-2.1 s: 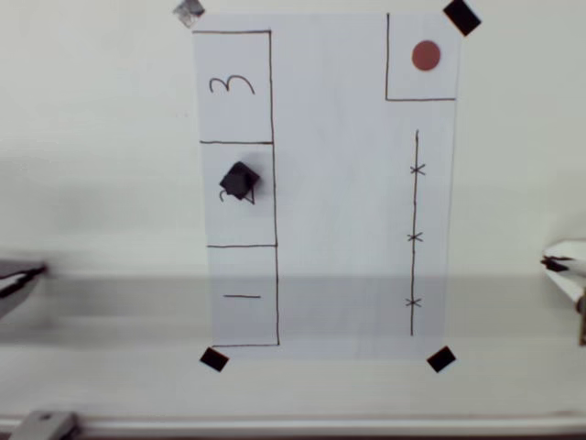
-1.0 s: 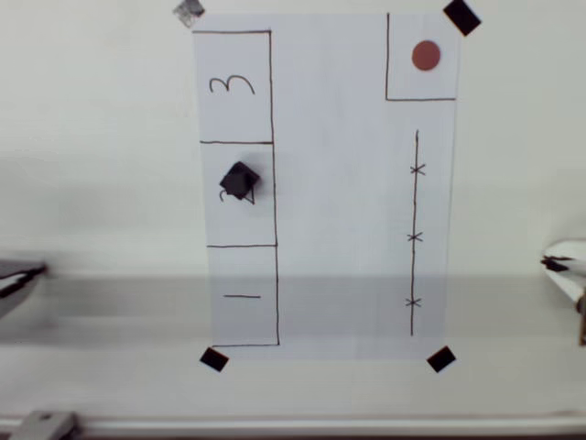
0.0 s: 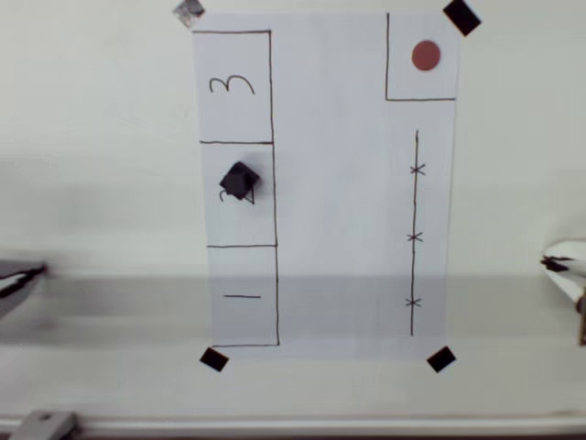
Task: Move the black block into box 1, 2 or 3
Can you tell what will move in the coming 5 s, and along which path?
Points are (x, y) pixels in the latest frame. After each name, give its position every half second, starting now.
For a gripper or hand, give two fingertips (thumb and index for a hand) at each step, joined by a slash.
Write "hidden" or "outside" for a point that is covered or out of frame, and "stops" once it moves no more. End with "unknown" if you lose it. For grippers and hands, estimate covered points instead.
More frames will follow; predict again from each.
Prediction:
black block: (240, 181) (240, 181) (240, 181) (240, 181) (240, 181) (240, 181) (385, 162) (419, 170) stops
human hand: outside outside outside outside (162, 144)/(153, 148) (245, 153)/(211, 188) (384, 147)/(374, 177) (414, 155)/(407, 187) outside outside outside
gripper: (543, 254)/(543, 254) (543, 254)/(543, 254) (543, 254)/(543, 254) (543, 254)/(543, 254) (543, 254)/(543, 254) (543, 254)/(543, 254) (543, 254)/(543, 254) (543, 256)/(543, 256) (543, 256)/(543, 256) (542, 255)/(542, 260) (555, 251)/(553, 273)

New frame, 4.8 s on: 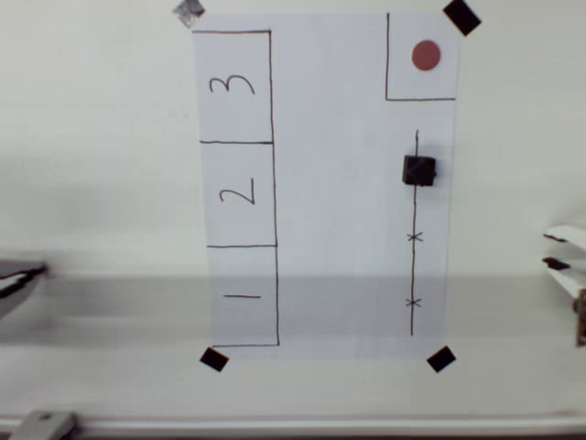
black block: (419, 170) (419, 170) (419, 170) (419, 170) (419, 170) (419, 170) (419, 170) (413, 178) (387, 194) (326, 194) (264, 194)
gripper: (542, 252)/(541, 271) (536, 250)/(532, 284) (485, 224)/(477, 279) (452, 194)/(445, 249) (427, 188)/(421, 246) (413, 188)/(408, 246) (415, 190)/(412, 243) (409, 182)/(407, 199) (384, 200)/(381, 218) (328, 205)/(323, 222) (266, 200)/(261, 218)

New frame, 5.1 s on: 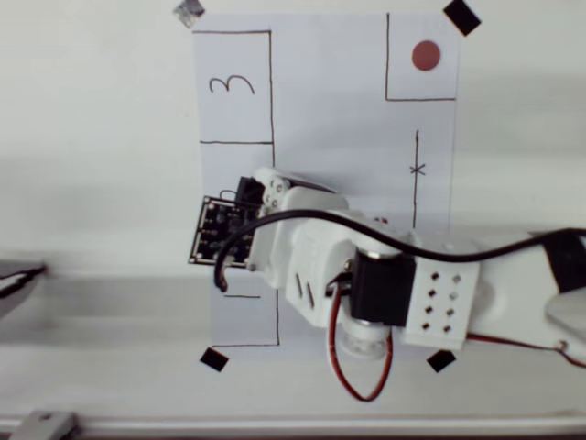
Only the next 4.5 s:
black block: (252, 193) (248, 188) (243, 183) stops
gripper: (258, 200)/(253, 217) (250, 197)/(245, 215) (252, 197)/(242, 235) (262, 214)/(251, 255) (354, 274)/(351, 292) (464, 299)/(464, 299) (506, 287)/(506, 287) (508, 270)/(508, 270) (528, 261)/(528, 261) (543, 258)/(543, 258)

